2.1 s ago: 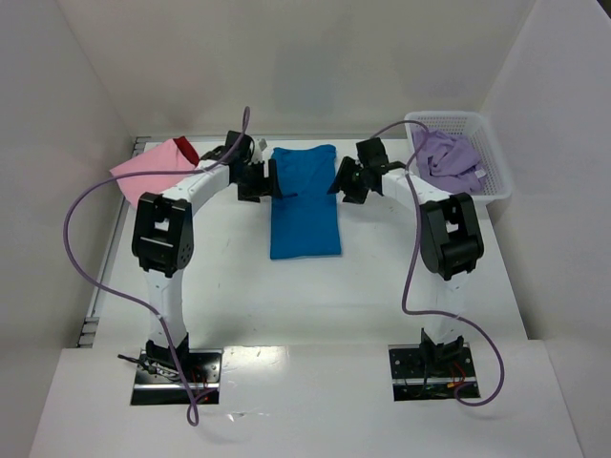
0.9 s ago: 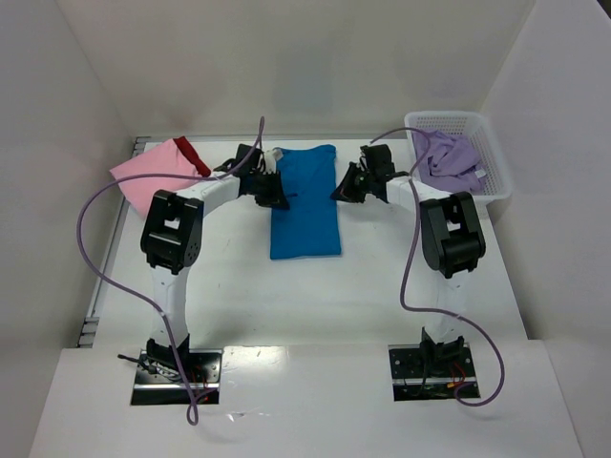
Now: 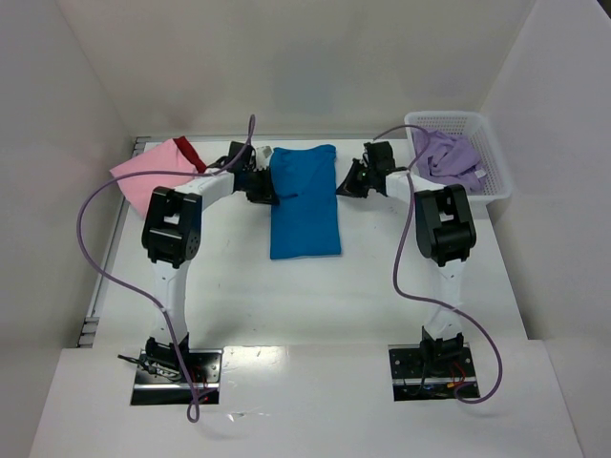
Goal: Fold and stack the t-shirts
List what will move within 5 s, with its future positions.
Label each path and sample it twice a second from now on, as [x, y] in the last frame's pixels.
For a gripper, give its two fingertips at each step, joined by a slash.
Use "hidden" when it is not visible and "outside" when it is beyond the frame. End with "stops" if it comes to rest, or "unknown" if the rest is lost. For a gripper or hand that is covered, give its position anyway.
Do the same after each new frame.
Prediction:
blue t-shirt: [305, 201] [305, 201] [305, 201] [305, 201] [305, 201] [305, 201] [305, 202] [303, 204] [302, 211] [303, 215] [304, 208]
robot's left gripper: [276, 203]/[278, 202] [254, 182]/[277, 180] [264, 226]/[286, 223] [263, 252]/[286, 247] [266, 258]/[287, 253] [270, 255]/[288, 251] [274, 255]/[282, 253] [276, 258]/[276, 258] [274, 267]/[274, 267] [272, 243]/[272, 243] [272, 200]/[272, 200]
robot's right gripper: [337, 192]/[337, 192] [339, 182]/[346, 185] [340, 217]/[359, 227] [334, 239]/[353, 247] [334, 244]/[349, 251] [330, 249]/[343, 255] [335, 253]/[338, 254] [337, 253]/[337, 253] [335, 256]/[335, 256] [339, 241]/[339, 241] [341, 194]/[341, 194]

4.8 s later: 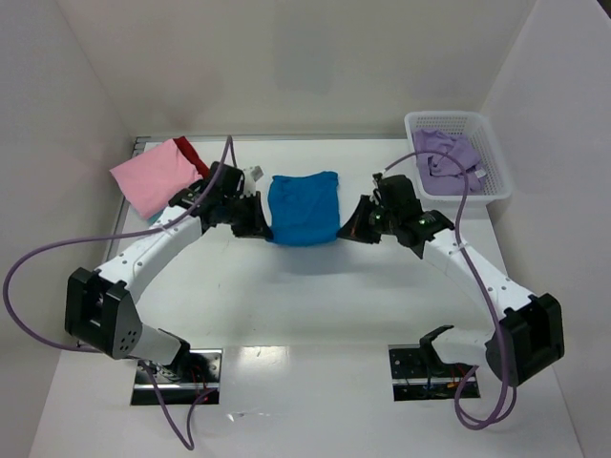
robot's left gripper: [271, 236]/[271, 236] [271, 197]/[271, 197] [271, 183]/[271, 183] [272, 179]/[276, 178] [264, 156]/[282, 151] [292, 175]/[293, 174] [281, 175]/[283, 175] [274, 171]/[279, 170] [251, 140]/[273, 141] [230, 154]/[258, 159] [231, 183]/[259, 184]
robot's right gripper: [339, 234]/[339, 234] [339, 190]/[339, 190] [334, 173]/[334, 173] [335, 176]/[335, 176] [334, 155]/[343, 160] [331, 168]/[331, 168] [330, 180]/[330, 180] [331, 168]/[331, 168] [333, 141]/[355, 149] [349, 147]/[375, 154] [363, 179]/[390, 189]

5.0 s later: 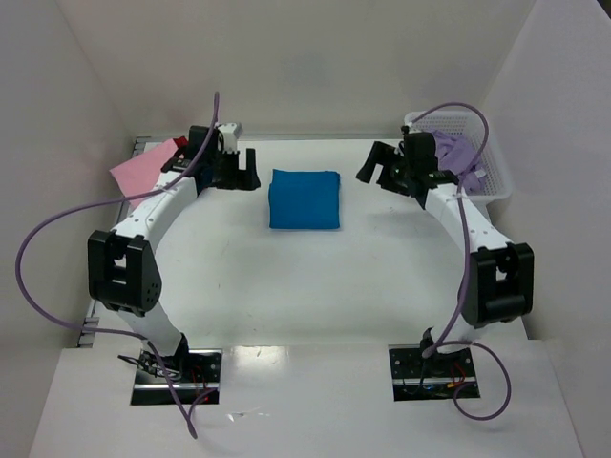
robot's left gripper: [232, 182]/[259, 184] [230, 192]/[257, 193] [230, 197]/[253, 193] [250, 201]/[270, 194] [257, 204]/[278, 196] [264, 199]/[282, 188] [272, 198]/[288, 187] [278, 200]/[295, 189] [274, 204]/[289, 192] [267, 207]/[283, 194] [268, 208]/[283, 195]
robot's right gripper: [358, 175]/[385, 184] [366, 184]/[393, 193] [355, 183]/[381, 192] [345, 177]/[369, 186] [341, 171]/[365, 179] [332, 172]/[356, 181] [319, 174]/[342, 182] [315, 176]/[332, 181] [319, 184]/[326, 185] [321, 189]/[327, 190] [321, 189]/[321, 189]

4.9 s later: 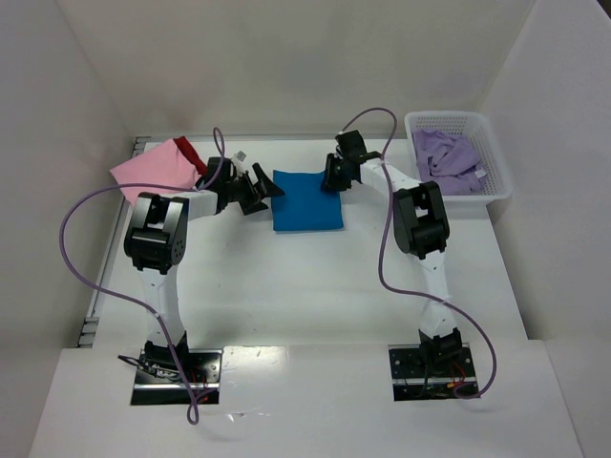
blue t-shirt: [307, 201] [306, 201] [306, 200] [309, 202] [309, 202] [309, 202] [309, 203] [300, 193] [271, 158] [225, 141] [202, 133]
robot's left gripper: [267, 208]/[283, 195] [268, 208]/[284, 195] [268, 208]/[284, 195] [273, 208]/[289, 195] [276, 208]/[292, 195] [282, 208]/[291, 202] [285, 208]/[285, 208] [272, 177]/[272, 177] [251, 141]/[251, 141] [199, 129]/[199, 129] [189, 115]/[189, 115]
robot's right gripper: [321, 190]/[326, 191] [321, 188]/[321, 188] [323, 189]/[323, 189] [332, 195]/[332, 195] [331, 194]/[331, 194] [331, 194]/[331, 194] [331, 194]/[331, 194] [322, 173]/[347, 179] [337, 164]/[363, 173] [337, 172]/[362, 180] [337, 177]/[362, 185]

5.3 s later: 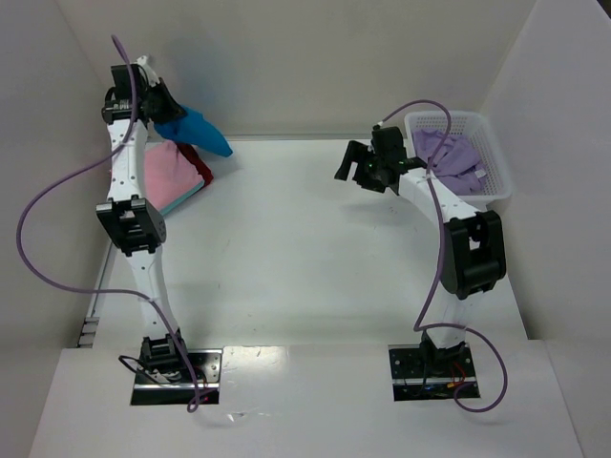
blue t-shirt: [190, 129] [169, 124] [162, 136] [164, 156] [168, 176] [168, 183] [167, 185] [167, 185] [167, 185] [164, 184] [161, 182]
robot's left gripper: [185, 112]/[185, 112] [156, 102]/[156, 102] [155, 118]/[155, 118] [151, 165]/[151, 165] [153, 191]/[153, 191] [141, 197]/[158, 184] [131, 207]/[152, 189] [126, 202]/[146, 185] [131, 202]/[146, 188] [132, 192]/[139, 185] [122, 174]/[137, 167]

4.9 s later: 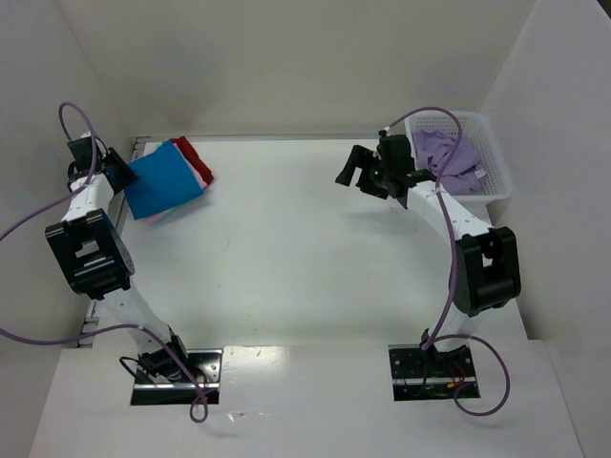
robot's left gripper: [128, 182]/[137, 176] [117, 182]/[136, 172] [107, 191]/[134, 176] [128, 152]/[151, 141] [167, 175]/[185, 168] [151, 152]/[172, 143] [135, 150]/[161, 139] [148, 177]/[161, 171] [149, 167]/[161, 161] [150, 166]/[162, 161] [145, 164]/[165, 154]
robot's right gripper: [338, 180]/[362, 189] [338, 182]/[363, 191] [338, 182]/[363, 191] [339, 186]/[364, 196] [342, 181]/[367, 190] [341, 174]/[366, 185] [343, 174]/[368, 185] [351, 168]/[377, 180] [364, 160]/[390, 176] [364, 163]/[390, 180] [365, 167]/[391, 183]

